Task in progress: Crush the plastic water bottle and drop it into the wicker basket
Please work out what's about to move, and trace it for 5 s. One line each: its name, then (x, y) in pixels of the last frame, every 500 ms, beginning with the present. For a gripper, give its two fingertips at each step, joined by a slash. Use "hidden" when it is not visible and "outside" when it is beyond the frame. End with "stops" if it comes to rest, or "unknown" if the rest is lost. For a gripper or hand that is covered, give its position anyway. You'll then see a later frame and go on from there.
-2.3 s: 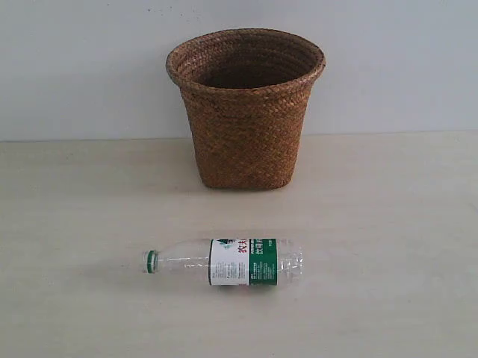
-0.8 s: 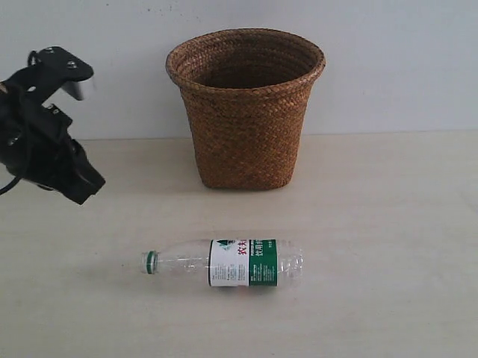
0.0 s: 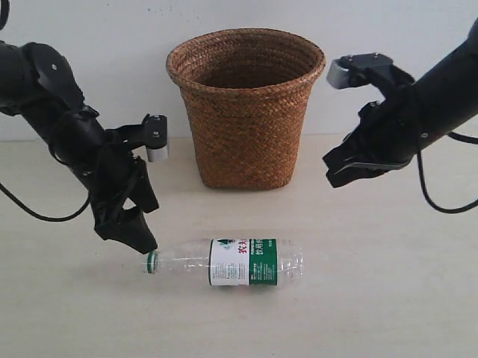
clear plastic water bottle with green and white label: (227, 263) (227, 263) (228, 262) (240, 261) (254, 272) (251, 275) (254, 270) (254, 268) (251, 270) (249, 271) (254, 262)
robot's left gripper: (153, 211)/(150, 249) (180, 230)/(169, 271) (172, 244)/(163, 282) (168, 268)/(164, 287) (181, 272)/(177, 293) (181, 272)/(177, 293) (182, 271)/(179, 292) (182, 271)/(179, 292) (180, 273)/(178, 294) (179, 272)/(176, 293) (183, 270)/(181, 291)
robot's right gripper: (329, 178)/(329, 178) (297, 204)/(297, 204) (297, 205)/(298, 205) (307, 202)/(308, 201) (287, 266)/(287, 265) (279, 288)/(279, 288) (281, 239)/(281, 239) (243, 251)/(243, 251) (250, 276)/(250, 276) (261, 275)/(261, 275) (288, 205)/(289, 205)

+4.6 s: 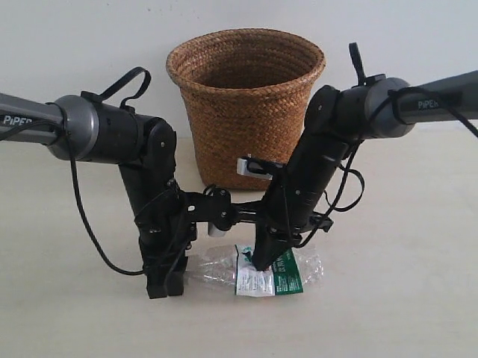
clear plastic water bottle with green and white label: (249, 270) (255, 260) (246, 247) (259, 169) (242, 127) (223, 101) hidden hidden hidden hidden hidden
robot's left gripper: (178, 273)/(176, 293) (184, 266)/(182, 286) (170, 249)/(165, 271) (173, 181)/(162, 206) (185, 4)/(217, 60) (180, 7)/(215, 60) (140, 127)/(141, 129) (71, 144)/(73, 146) outside outside outside
robot's right gripper: (263, 267)/(263, 267) (296, 195)/(296, 195) (399, 194)/(399, 194) (477, 175)/(477, 175) (448, 174)/(448, 174) (440, 173)/(440, 173) (464, 196)/(464, 196) outside outside outside outside

